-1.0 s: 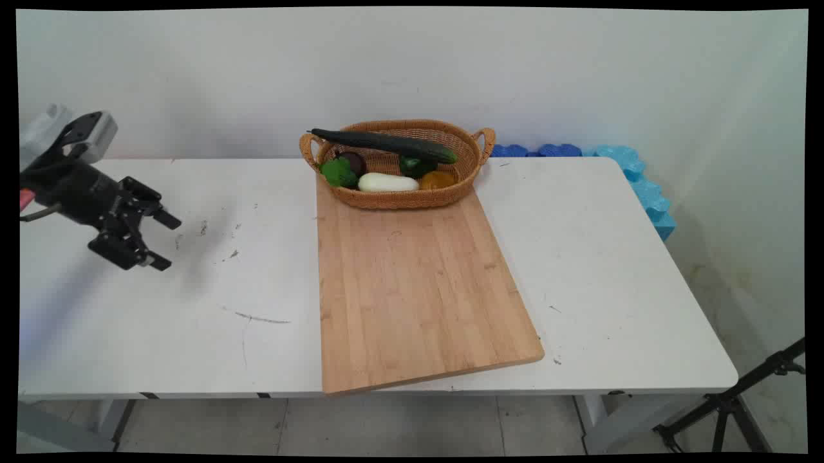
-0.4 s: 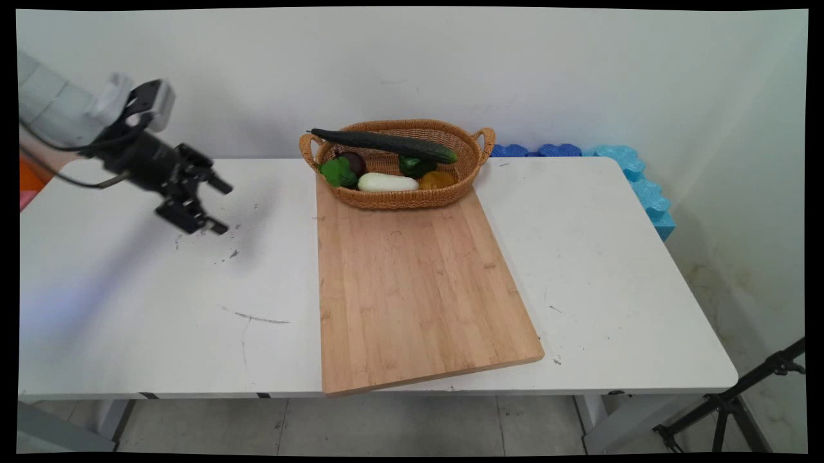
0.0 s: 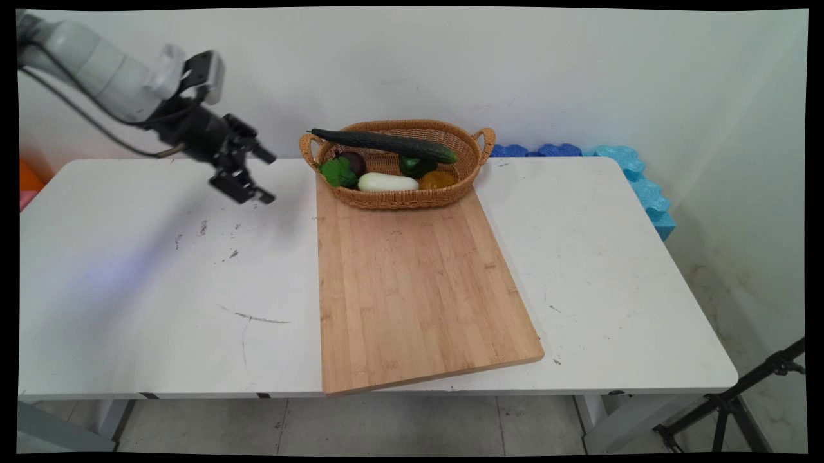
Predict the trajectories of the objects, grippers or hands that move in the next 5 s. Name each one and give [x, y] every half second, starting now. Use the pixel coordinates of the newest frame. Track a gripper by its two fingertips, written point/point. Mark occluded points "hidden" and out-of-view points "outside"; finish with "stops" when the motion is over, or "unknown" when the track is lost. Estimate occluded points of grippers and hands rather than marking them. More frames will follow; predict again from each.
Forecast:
long dark green cucumber: [384, 144] [384, 144] [384, 144] [384, 144] [384, 144] [386, 140] [384, 128] [380, 121] [376, 120] [376, 159] [376, 198]
black two-finger gripper: [274, 159]/[273, 199] [325, 127]/[324, 166] [359, 114]/[352, 152] [376, 118]/[370, 154] [384, 128]/[380, 156] [386, 131]/[382, 146] [386, 119]/[380, 135] [381, 113]/[373, 129] [376, 112]/[368, 129] [377, 152]/[372, 168] [378, 191]/[377, 208]

